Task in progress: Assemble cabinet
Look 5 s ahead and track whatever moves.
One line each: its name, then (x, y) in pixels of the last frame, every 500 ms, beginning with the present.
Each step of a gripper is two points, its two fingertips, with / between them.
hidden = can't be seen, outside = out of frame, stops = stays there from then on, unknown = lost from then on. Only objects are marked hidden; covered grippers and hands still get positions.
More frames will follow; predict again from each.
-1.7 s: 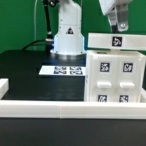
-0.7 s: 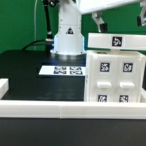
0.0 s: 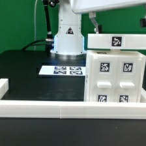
white cabinet top with tags: (117, 42) (117, 42) (117, 42) (116, 42) (116, 41) (114, 42) (115, 42) (114, 43) (117, 43) (121, 44) (122, 44)
white cabinet body with doors: (115, 80) (115, 80) (115, 80) (115, 80) (115, 80) (113, 80) (113, 80) (114, 80) (117, 80) (120, 80) (120, 80)
gripper: (102, 33)/(140, 28) (111, 33)/(138, 30) (113, 35)/(124, 34) (114, 37)/(116, 36) (113, 41)/(116, 39) (109, 41)/(117, 40) (103, 41)/(123, 40) (102, 42)/(128, 40) (107, 43)/(130, 40) (114, 43)/(132, 40) (113, 37)/(138, 31)

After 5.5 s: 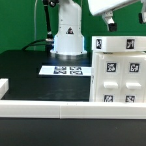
gripper: (114, 31)/(142, 23) (113, 31)/outside (108, 31)/(144, 27) (116, 31)/(135, 32) (124, 32)/(124, 34) (134, 36)/(119, 37) (133, 40)/(114, 39) (128, 40)/(115, 39) (124, 40)/(119, 39) (115, 39)/(126, 40) (110, 40)/(133, 40)

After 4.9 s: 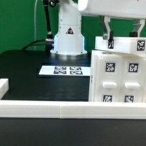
white cabinet top with tags: (122, 44) (126, 44) (126, 45) stops
white cabinet body with doors: (119, 80) (123, 80) stops
gripper: (111, 40)/(131, 40) (112, 40)/(138, 40) (114, 40)/(139, 39) (118, 41)/(134, 39) (124, 41)/(132, 40) (127, 34)/(141, 29) (127, 31)/(145, 24) (120, 30)/outside (121, 29)/outside (127, 29)/outside (134, 30)/(133, 32)

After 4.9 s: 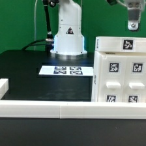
white cabinet top with tags: (125, 44) (125, 44) (125, 44) (125, 46) (125, 46) (125, 47) (127, 47) (126, 47) (127, 45) (127, 43) (128, 42)
white cabinet body with doors: (123, 80) (123, 80) (123, 80) (122, 80) (122, 81) (123, 81) (124, 81) (123, 80) (122, 79) (121, 78) (120, 76)
gripper: (133, 29)/(136, 31) (134, 35)/(120, 36) (128, 43)/(114, 42) (124, 43)/(115, 42) (119, 43)/(120, 42) (111, 43)/(128, 43) (111, 43)/(137, 43) (113, 43)/(139, 43) (118, 44)/(140, 43) (128, 44)/(137, 43) (135, 43)/(137, 43)

